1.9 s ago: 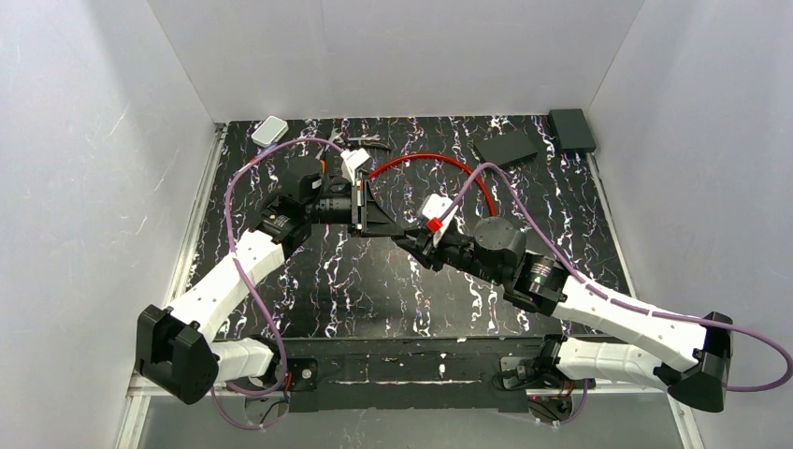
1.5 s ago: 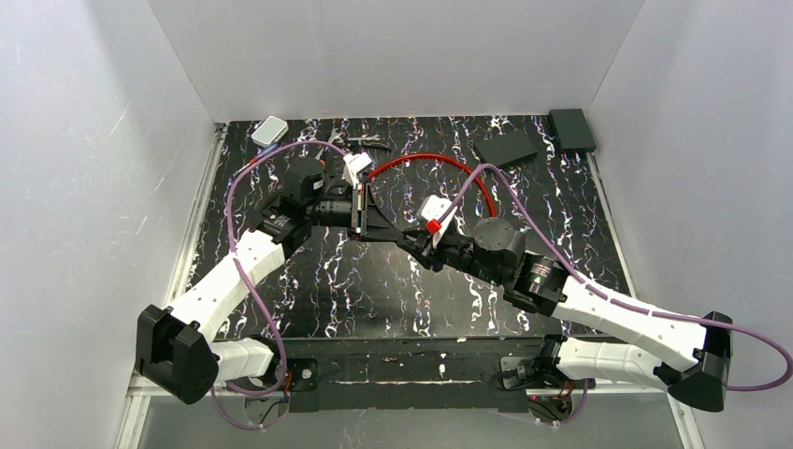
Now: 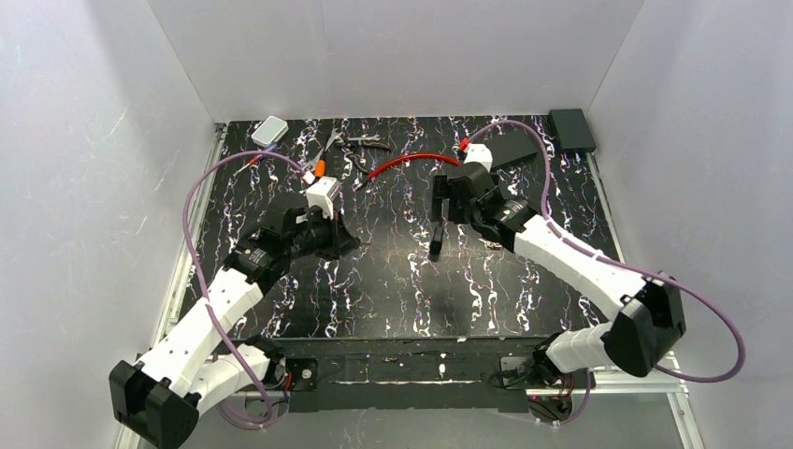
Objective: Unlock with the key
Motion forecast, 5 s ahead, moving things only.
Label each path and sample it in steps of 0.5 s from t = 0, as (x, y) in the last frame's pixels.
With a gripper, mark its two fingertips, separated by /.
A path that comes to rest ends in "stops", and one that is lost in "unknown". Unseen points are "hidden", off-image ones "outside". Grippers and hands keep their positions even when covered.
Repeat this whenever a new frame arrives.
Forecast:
small silver key: (362, 243) (352, 242) (351, 242) (353, 243) (354, 244) (357, 246) (365, 237) (386, 241) (403, 244) (414, 240) (420, 241)
left gripper: (359, 244)/(359, 241) (351, 243)/(351, 239) (350, 243)/(350, 239) (352, 244)/(352, 241) (353, 246)/(353, 242) (355, 247)/(355, 243) (362, 240)/(361, 236) (383, 244)/(382, 239) (401, 246)/(399, 241) (411, 243)/(410, 238) (417, 242)/(417, 238)
right gripper: (434, 221)/(454, 222) (427, 221)/(449, 227) (424, 230)/(447, 239) (429, 246)/(446, 251) (434, 249)/(444, 252) (437, 249)/(446, 252) (435, 238)/(442, 244) (427, 240)/(433, 246) (434, 243)/(437, 250) stops

